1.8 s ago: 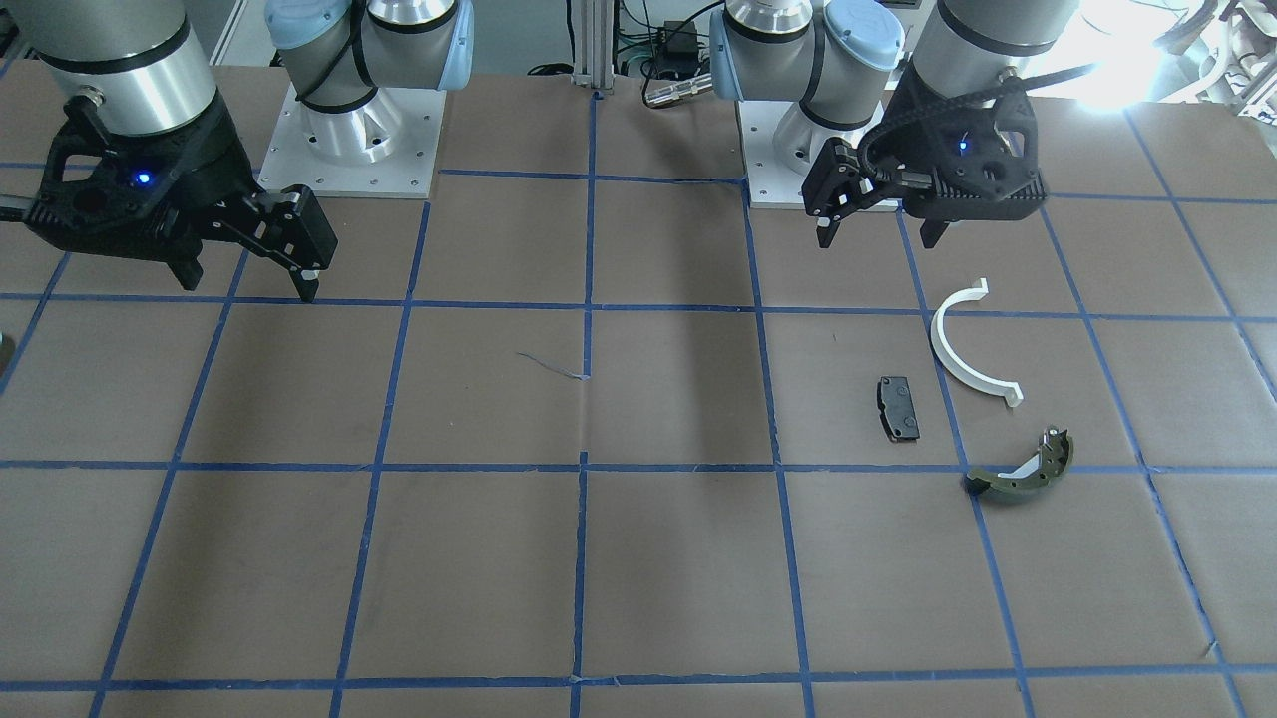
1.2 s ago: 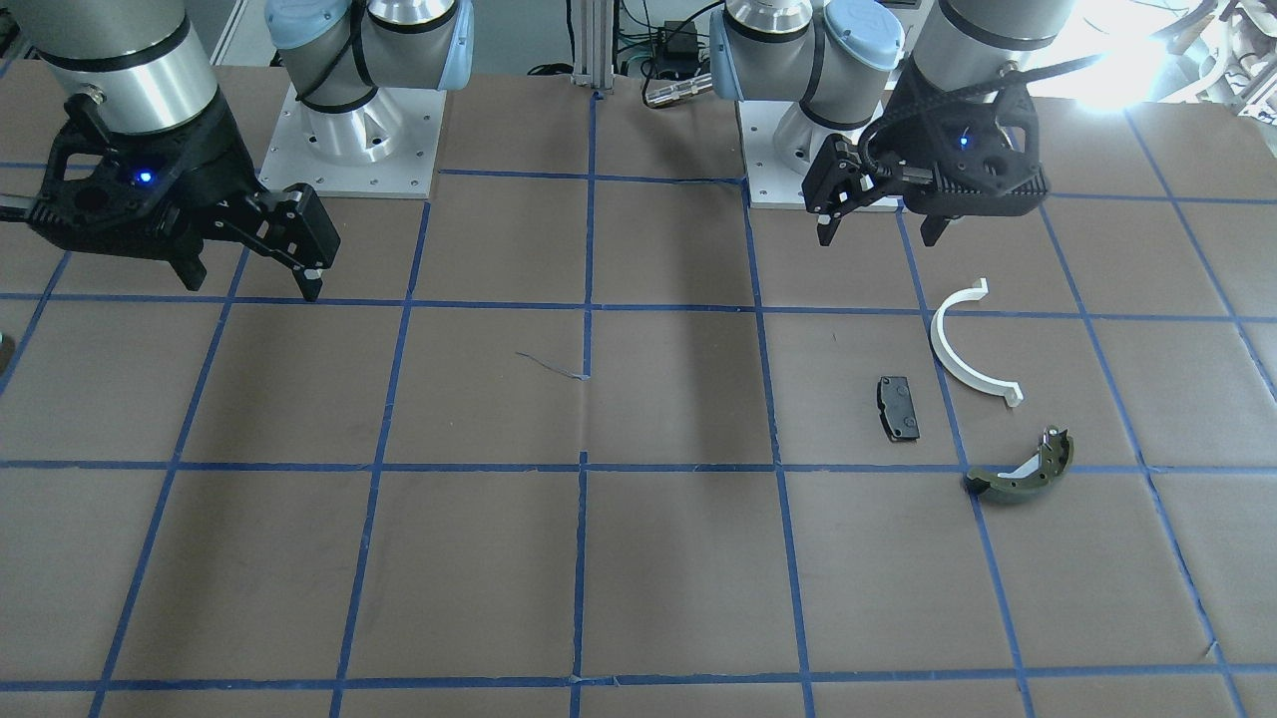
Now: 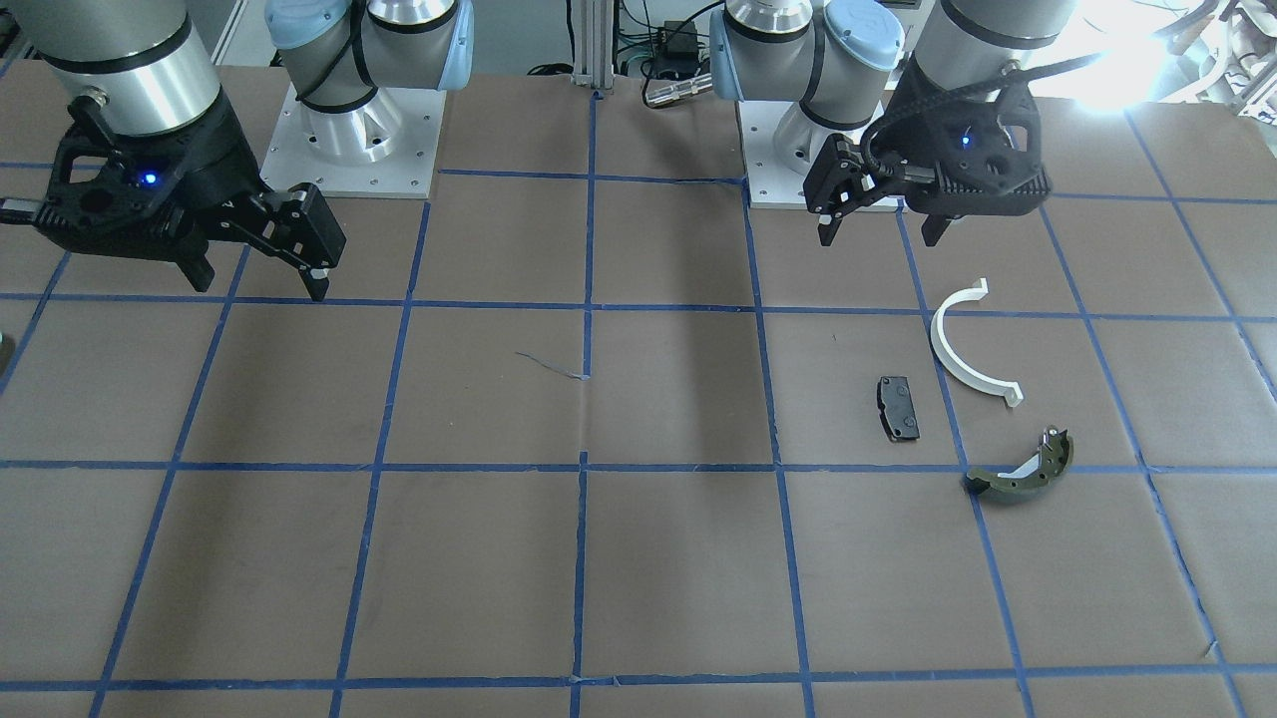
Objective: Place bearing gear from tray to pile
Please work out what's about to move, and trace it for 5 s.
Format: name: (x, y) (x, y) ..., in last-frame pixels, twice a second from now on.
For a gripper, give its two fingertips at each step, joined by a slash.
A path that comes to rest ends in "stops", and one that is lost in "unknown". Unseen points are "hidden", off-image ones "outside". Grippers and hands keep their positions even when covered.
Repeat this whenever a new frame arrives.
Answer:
robot's right gripper: (319, 289)/(213, 280) (325, 288)/(221, 279) (322, 288)/(217, 281) (320, 288)/(215, 282) (319, 288)/(214, 283) (316, 287)/(210, 284) (314, 286)/(207, 282) (240, 290)/(130, 289) (84, 291)/outside outside outside

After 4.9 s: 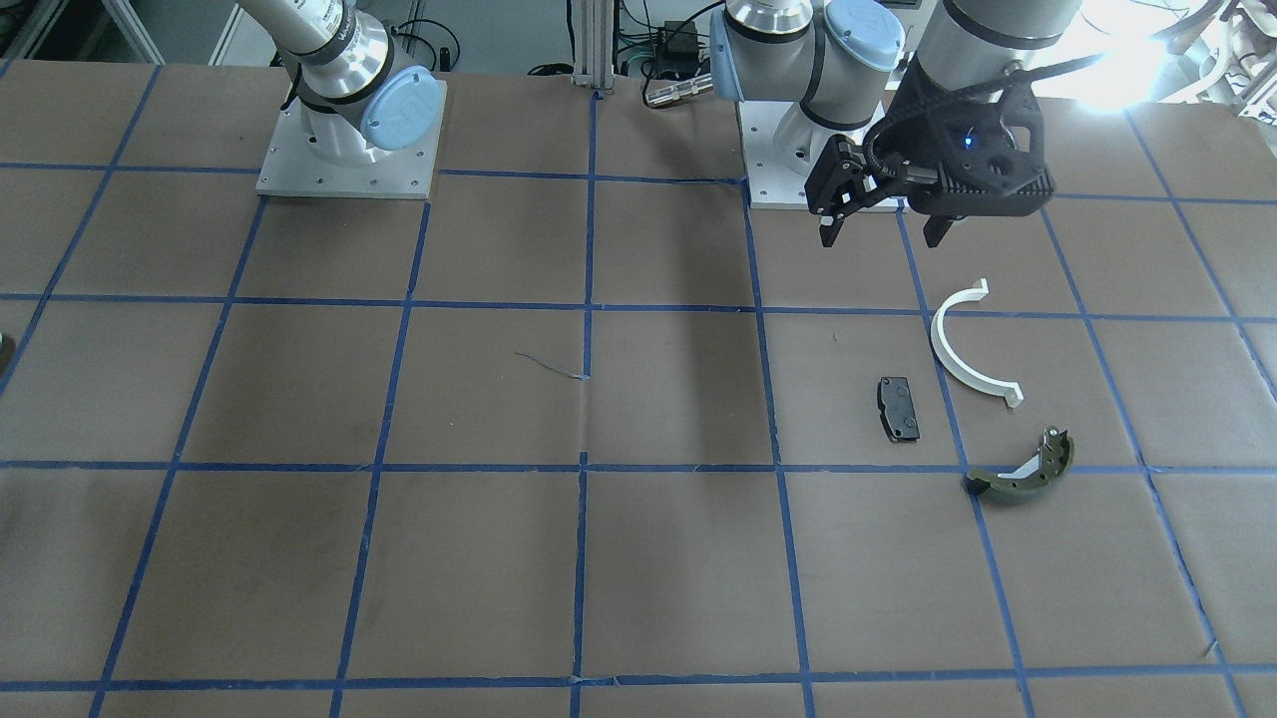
robot's right gripper: outside outside outside outside outside outside outside outside (40, 411)/(17, 416) (185, 452)/(162, 455) (350, 458)/(329, 459)

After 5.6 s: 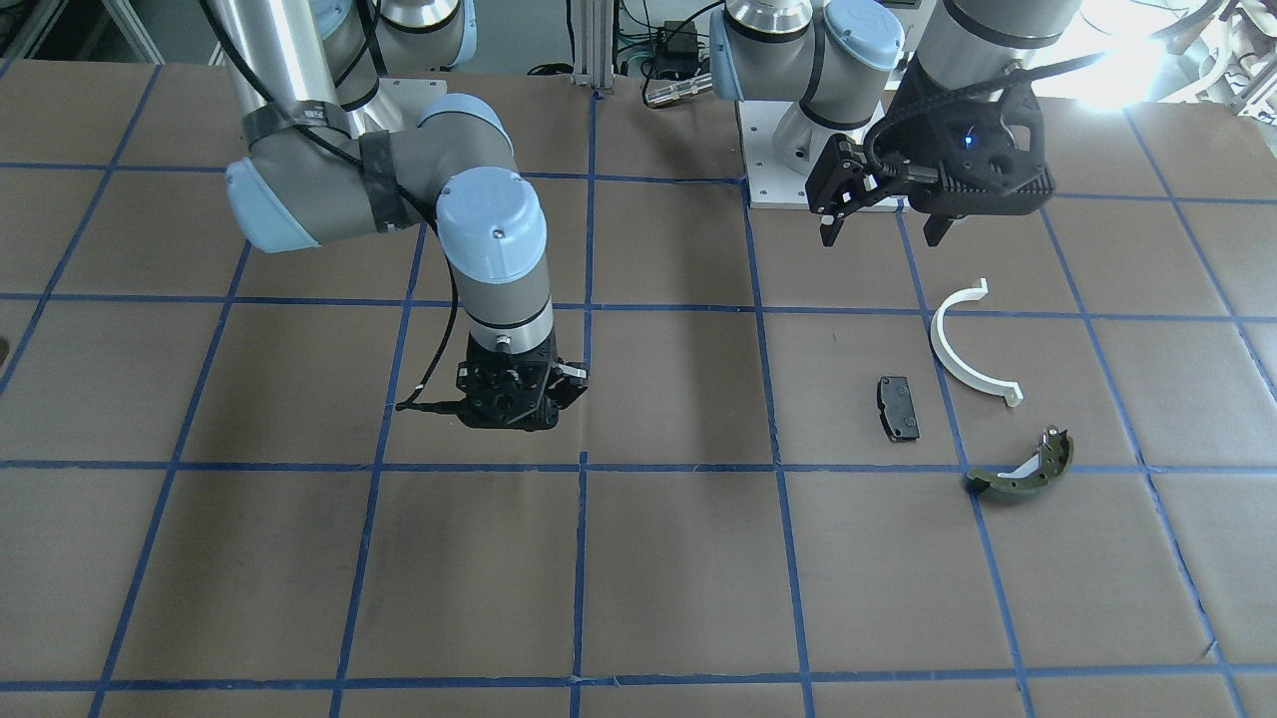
robot's left gripper: (923, 241)/(829, 240) (924, 241)/(829, 240) (924, 240)/(829, 240) (911, 256)/(819, 256) (841, 323)/(754, 321) (728, 389)/(648, 387) (663, 419)/(590, 416) (638, 425)/(569, 420) (623, 429)/(570, 425) (605, 431)/(587, 430) (640, 451)/(622, 449)
robot's right gripper: (534, 416)/(515, 415) (593, 402)/(575, 401) (603, 407)/(577, 406) (603, 417)/(530, 414) (479, 415)/(397, 418) (279, 389)/(189, 401) (148, 358)/(48, 371) (19, 344)/outside outside outside outside

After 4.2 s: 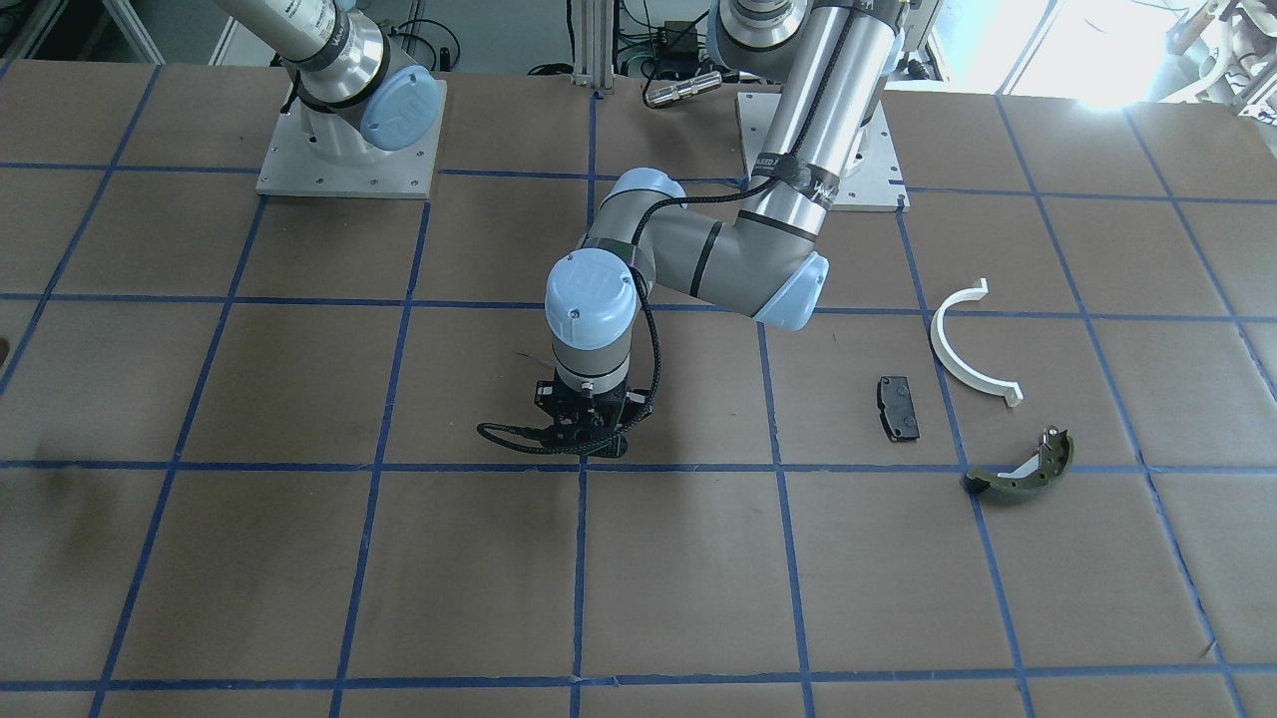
robot's left gripper: (611, 430)/(582, 428) (610, 436)/(592, 434) (692, 455)/(673, 452) (837, 451)/(817, 447) (939, 432)/(920, 426) (958, 415)/(941, 409) (967, 419)/(950, 413) (989, 427)/(941, 411) (980, 426)/(909, 407) (960, 387)/(880, 373) (921, 291)/(829, 279)
robot's right gripper: outside outside outside outside outside outside outside outside outside outside (33, 433)/(8, 436)

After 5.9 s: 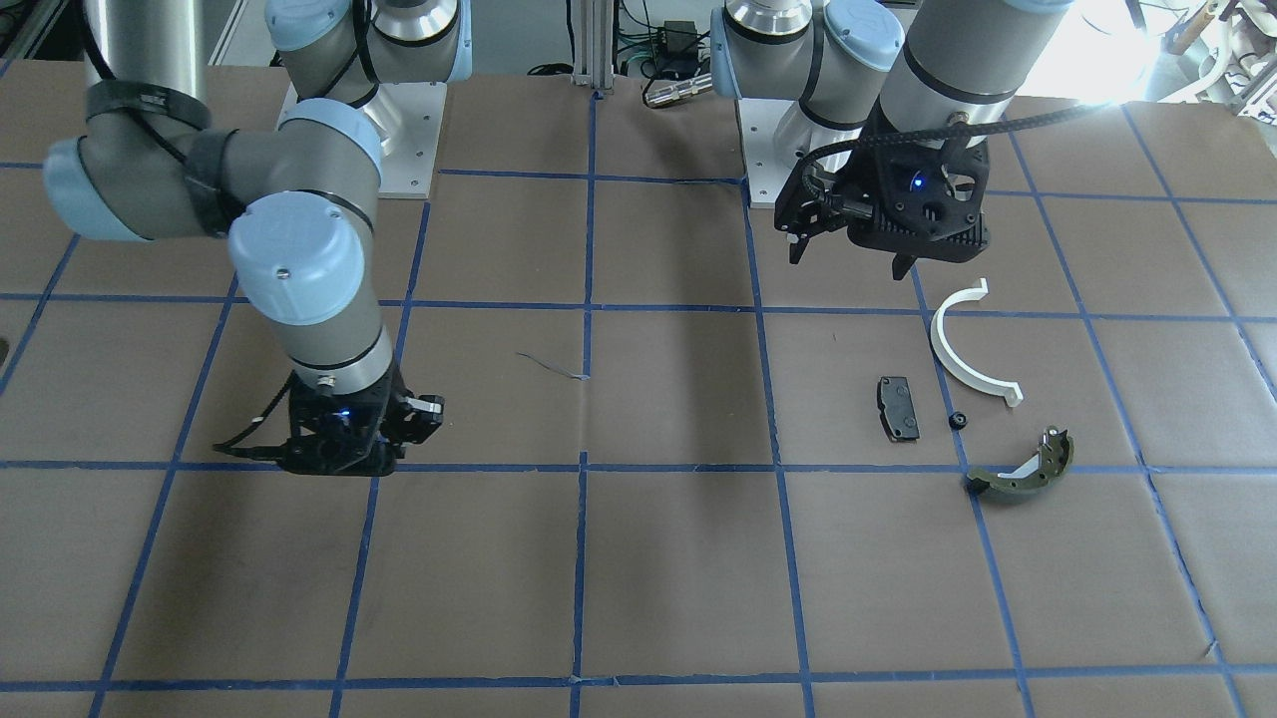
robot's left gripper: (890, 272)/(797, 258) (893, 271)/(799, 256) (892, 271)/(798, 256) (890, 278)/(797, 263) (835, 329)/(749, 318) (725, 401)/(647, 396) (652, 438)/(578, 434) (627, 457)/(556, 452) (614, 462)/(551, 456) (594, 469)/(559, 465) (589, 469)/(571, 467)
robot's right gripper: (390, 446)/(368, 445) (541, 441)/(521, 440) (590, 439)/(569, 438) (589, 447)/(517, 445) (403, 439)/(315, 448) (342, 357)/(240, 367) (398, 274)/(291, 278) (377, 271)/(269, 273) (367, 275)/(260, 275) (340, 278)/(233, 275) (335, 278)/(227, 276)

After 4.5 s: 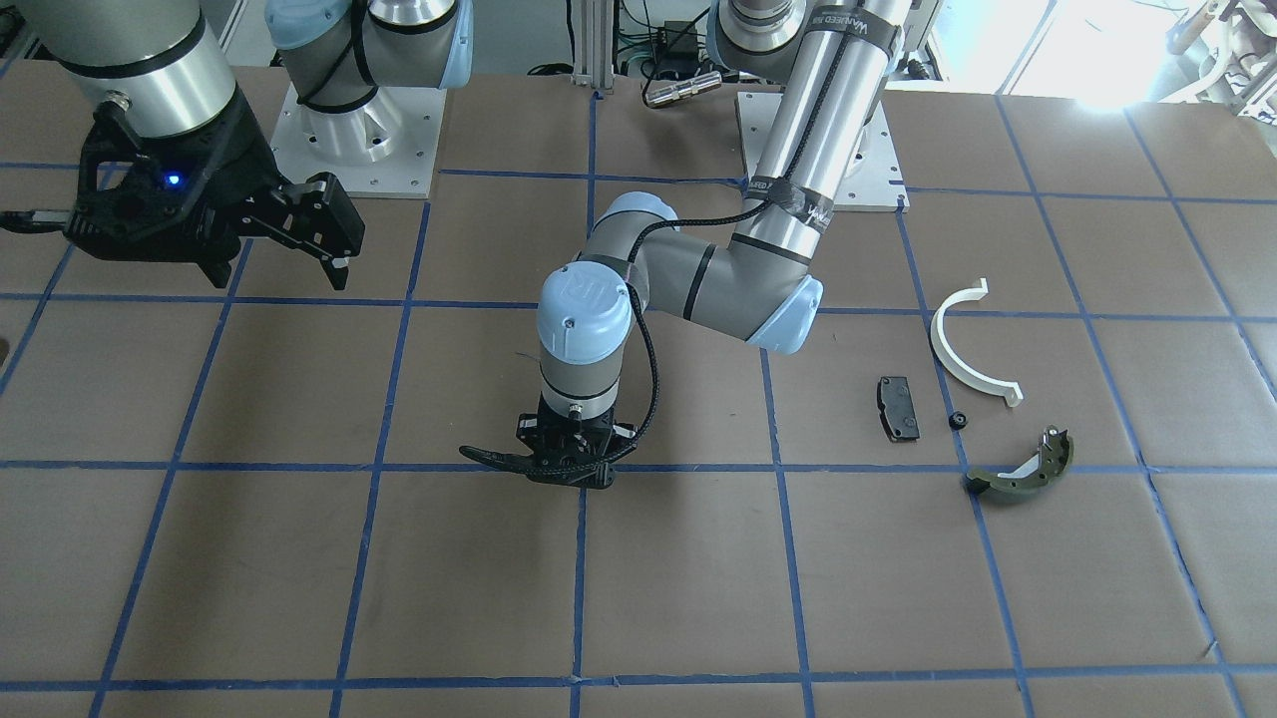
robot's left gripper: (592, 469)/(560, 466) (590, 468)/(572, 466) (688, 454)/(669, 451) (843, 432)/(824, 427) (935, 407)/(918, 401) (951, 398)/(935, 392) (950, 401)/(927, 392) (984, 407)/(920, 386) (985, 373)/(907, 357) (928, 282)/(833, 270) (885, 256)/(787, 243)

